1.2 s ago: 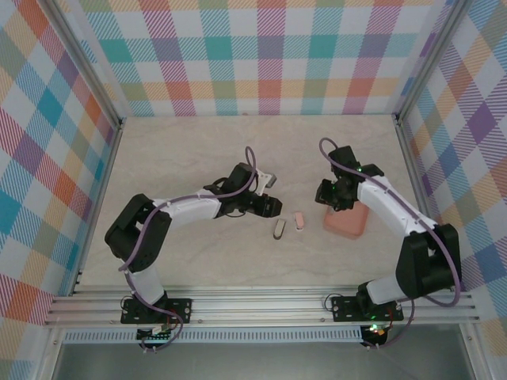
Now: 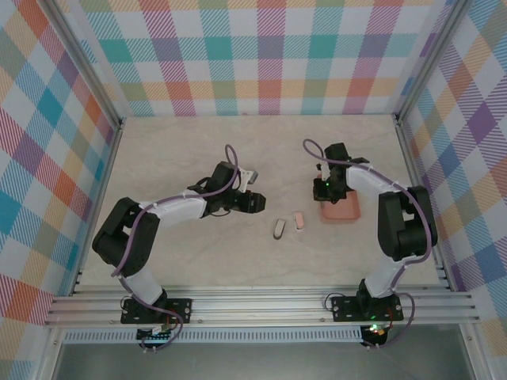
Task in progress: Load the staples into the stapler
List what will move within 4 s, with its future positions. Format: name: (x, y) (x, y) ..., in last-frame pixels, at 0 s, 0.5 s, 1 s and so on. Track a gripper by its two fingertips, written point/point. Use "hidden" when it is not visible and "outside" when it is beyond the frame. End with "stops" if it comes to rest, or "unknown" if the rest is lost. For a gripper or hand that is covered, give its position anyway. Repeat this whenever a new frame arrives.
pink plastic tray with staples: (339, 199) (326, 192) (314, 175) (292, 170) stops
robot's left gripper: (255, 202)/(264, 204) (243, 194)/(253, 195) (227, 189)/(238, 190) (221, 189)/(232, 189) (201, 183)/(218, 182) (151, 179)/(180, 173) (152, 193)/(180, 189) stops
robot's right gripper: (317, 198)/(319, 198) (306, 195)/(308, 194) (295, 177)/(297, 176) (273, 173)/(275, 172) (270, 174)/(277, 172) (313, 160)/(340, 156) (340, 187)/(368, 189) (336, 187)/(363, 188) (336, 184)/(362, 185)

